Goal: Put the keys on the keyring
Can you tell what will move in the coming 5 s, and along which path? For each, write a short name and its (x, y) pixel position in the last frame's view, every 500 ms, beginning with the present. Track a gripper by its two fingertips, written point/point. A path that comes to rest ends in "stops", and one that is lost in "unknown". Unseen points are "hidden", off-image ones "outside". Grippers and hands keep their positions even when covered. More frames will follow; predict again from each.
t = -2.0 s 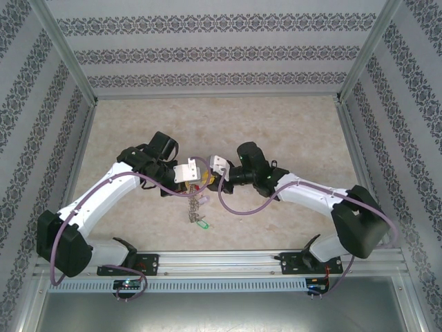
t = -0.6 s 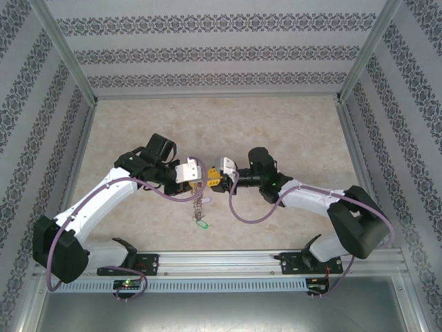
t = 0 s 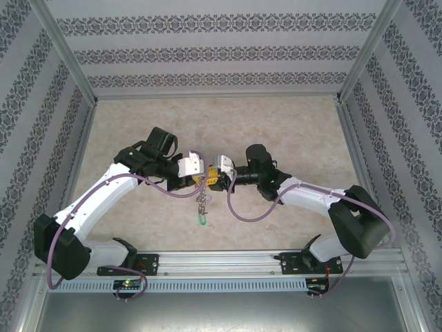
robot's left gripper: (198, 180)/(198, 181) (198, 180)/(198, 181) (197, 177)/(198, 183) (198, 177)/(198, 182) (198, 175)/(198, 182) (198, 177)/(198, 178) (197, 179)/(197, 179) (195, 175)/(196, 183) (197, 166)/(198, 177) (199, 168)/(199, 179) (201, 174)/(201, 180)

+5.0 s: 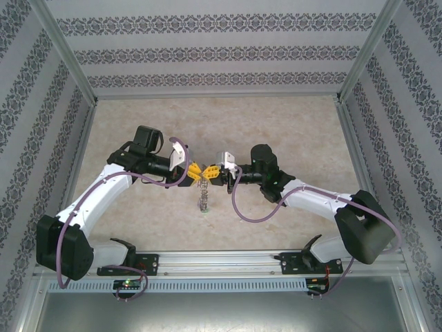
key with red tag: (200, 183) (200, 183) (198, 183) (200, 185) (200, 186) hidden hidden hidden hidden (192, 176) (191, 178)
key with lilac tag: (201, 204) (201, 204) (200, 203) (198, 204) (195, 204) (196, 204) (197, 203) (200, 202) (202, 198) (201, 197) (206, 197)
robot's left gripper: (201, 174)/(201, 180) (200, 176)/(200, 176) (199, 176)/(199, 176) (200, 179)/(200, 179) (200, 179)/(200, 180) (200, 180)/(200, 180) (200, 176)/(200, 182) (196, 173)/(196, 185) (196, 170)/(197, 180) (194, 172)/(194, 173) (196, 174)/(196, 176)

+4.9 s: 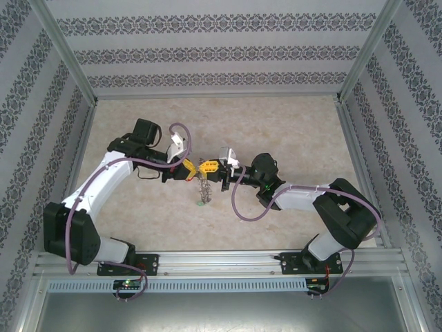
key with green tag: (201, 203) (203, 206) (205, 208) (208, 208) (198, 210) (200, 207) (200, 206) (201, 208) (201, 211) (209, 206) (210, 204)
key with lilac tag: (207, 196) (206, 197) (205, 197) (207, 195) (198, 199) (200, 198) (198, 198) (199, 199) (200, 201) (206, 197) (207, 196)
robot's left gripper: (196, 173)/(196, 174) (191, 171)/(192, 180) (192, 162)/(194, 174) (194, 167)/(195, 176) (195, 170)/(195, 176) (194, 172)/(194, 173) (192, 173)/(193, 173) (194, 175)/(194, 176) (194, 176)/(194, 177) (191, 169)/(192, 180) (195, 165)/(196, 174)

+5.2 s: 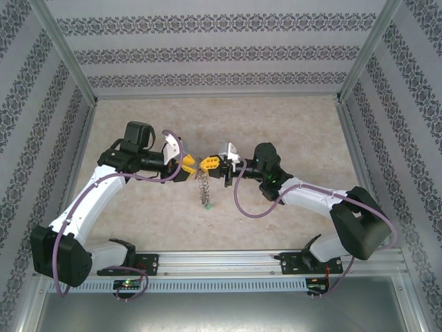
large metal keyring disc: (202, 181) (203, 178) (204, 177) (201, 175) (200, 174) (202, 174) (204, 175) (204, 177) (204, 179) (201, 183) (194, 187)
key with red tag: (197, 175) (194, 174) (194, 173) (195, 172) (196, 171) (198, 171) (199, 171) (197, 171) (196, 172) (193, 176) (188, 181)
key with green tag: (208, 206) (209, 204) (208, 204) (204, 198) (203, 195) (205, 195) (208, 196) (208, 198) (209, 200) (205, 204) (197, 209)
key with lilac tag: (206, 197) (206, 195) (206, 194) (203, 192) (203, 190) (205, 191) (208, 191) (208, 192) (209, 194) (203, 197) (193, 201)
robot's left gripper: (194, 163)/(195, 172) (196, 165)/(197, 171) (198, 167)/(198, 168) (199, 166)/(199, 171) (194, 166)/(196, 176) (194, 158)/(197, 170) (194, 158)/(197, 169) (197, 161)/(198, 170) (199, 167)/(199, 169) (193, 167)/(193, 167) (187, 174)/(187, 174)
robot's right gripper: (201, 166)/(201, 166) (201, 164)/(201, 164) (199, 163)/(199, 163) (197, 163)/(197, 163) (200, 160)/(200, 160) (200, 163)/(200, 162) (201, 163)/(201, 163) (201, 166)/(201, 166) (200, 167)/(200, 166) (203, 170)/(204, 162) (209, 171)/(210, 164)

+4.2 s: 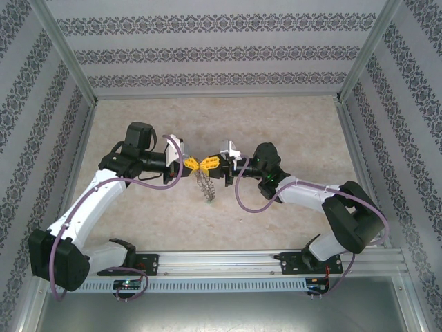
large metal keyring disc: (204, 180) (198, 184) (192, 189) (185, 194) (190, 191) (195, 189) (199, 187) (202, 185) stops
key with red tag: (195, 172) (191, 178) (187, 183) (182, 189) (186, 185) (190, 181) (193, 178) (193, 178) (193, 178) hidden hidden
key with green tag: (209, 201) (201, 206) (194, 211) (186, 216) (188, 215) (191, 214) (196, 213) (206, 211) (208, 206) stops
key with lilac tag: (209, 194) (199, 199) (189, 203) (180, 207) (184, 208) (188, 208) (193, 208) (200, 206) (203, 201) stops
robot's left gripper: (198, 168)/(199, 168) (192, 166)/(192, 167) (183, 180)/(183, 180) (182, 184)/(182, 184) (194, 169)/(195, 170) (198, 171)/(198, 171) (196, 171)/(196, 172) (196, 172)/(196, 173) (196, 172)/(196, 173) (197, 170)/(197, 176) (193, 171)/(194, 179)
robot's right gripper: (200, 167)/(200, 166) (207, 169)/(209, 161) (210, 175)/(212, 168) (213, 177)/(214, 171) (208, 176)/(210, 169) (202, 173)/(204, 167) (200, 172)/(201, 169) (199, 174)/(200, 170) (199, 174)/(199, 171) (199, 173)/(199, 172) (205, 169)/(205, 169)

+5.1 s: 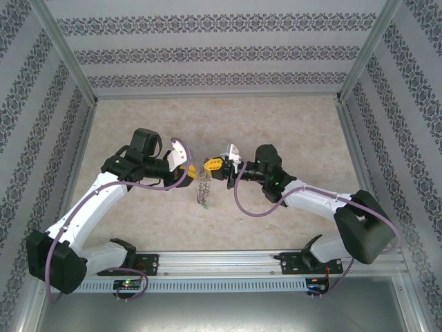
large metal keyring disc: (204, 182) (202, 175) (200, 169) (205, 175) (214, 191) (214, 195) stops
key with red tag: hidden hidden hidden (205, 170) (220, 190) (222, 194) stops
key with green tag: (205, 206) (203, 200) (201, 194) (200, 192) (195, 195) (185, 198) stops
key with lilac tag: (202, 199) (203, 191) (203, 184) (205, 181) (203, 181) (199, 178) stops
robot's left gripper: (195, 171)/(197, 178) (201, 167)/(202, 170) (175, 151)/(184, 161) (162, 145)/(176, 153) (175, 153)/(187, 158) (186, 160)/(195, 162) (187, 164)/(196, 166) (182, 168)/(194, 169) (178, 165)/(190, 167) (176, 162)/(188, 164) (174, 161)/(186, 163)
robot's right gripper: (205, 167)/(205, 167) (204, 166)/(204, 166) (206, 160)/(207, 160) (208, 162)/(208, 162) (229, 190)/(230, 190) (233, 199)/(233, 199) (239, 190)/(243, 189) (231, 210)/(236, 209) (226, 215)/(231, 216) (218, 213)/(223, 213) (217, 213)/(222, 213)

